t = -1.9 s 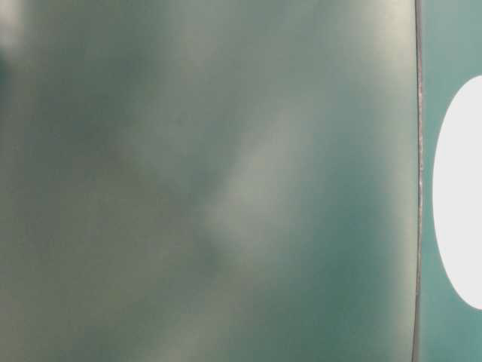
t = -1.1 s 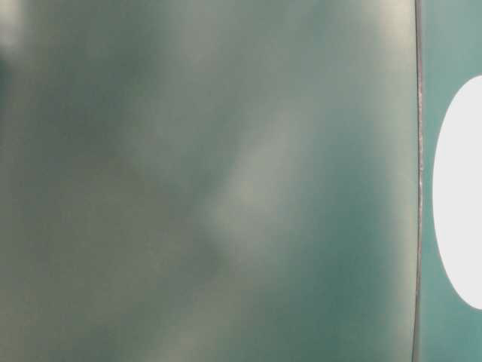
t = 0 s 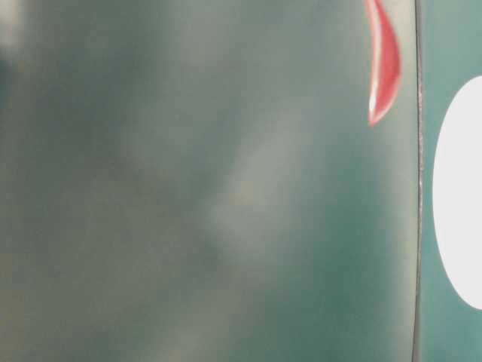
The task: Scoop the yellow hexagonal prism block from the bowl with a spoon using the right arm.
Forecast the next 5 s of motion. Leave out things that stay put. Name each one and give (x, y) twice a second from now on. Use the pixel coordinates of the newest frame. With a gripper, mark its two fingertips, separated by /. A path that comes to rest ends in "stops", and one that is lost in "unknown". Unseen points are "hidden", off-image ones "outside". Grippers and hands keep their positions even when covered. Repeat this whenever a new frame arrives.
red plastic spoon: (380, 30) (389, 69) (426, 98) (453, 108) (471, 102) (479, 113) (476, 158) (471, 179) (468, 181) (458, 172) (392, 171)
yellow hexagonal block: hidden hidden hidden hidden hidden hidden hidden hidden hidden (476, 238) (399, 230)
robot's right gripper: outside (348, 33)/(351, 43) (391, 75)/(390, 80) (421, 99)/(414, 102) (451, 95)/(440, 97) (469, 116)/(456, 114) (450, 168)/(439, 160) (441, 181)/(431, 172) (439, 186)/(429, 175) (418, 159)/(411, 151) (360, 147)/(359, 142)

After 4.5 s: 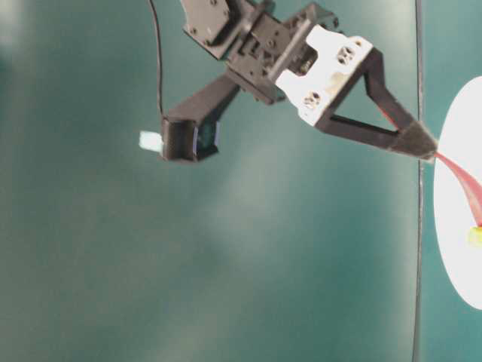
red plastic spoon: (458, 172) (392, 171) (315, 163) (281, 153) (279, 153) stops
yellow hexagonal block: (477, 238) (399, 230) (313, 220) (278, 211) (276, 211) stops
robot's right gripper: (418, 159)/(411, 151) (360, 147)/(359, 142) (279, 130)/(286, 128) (250, 118)/(259, 118) (248, 118)/(257, 119) (248, 118)/(258, 119) (247, 119)/(257, 119) stops

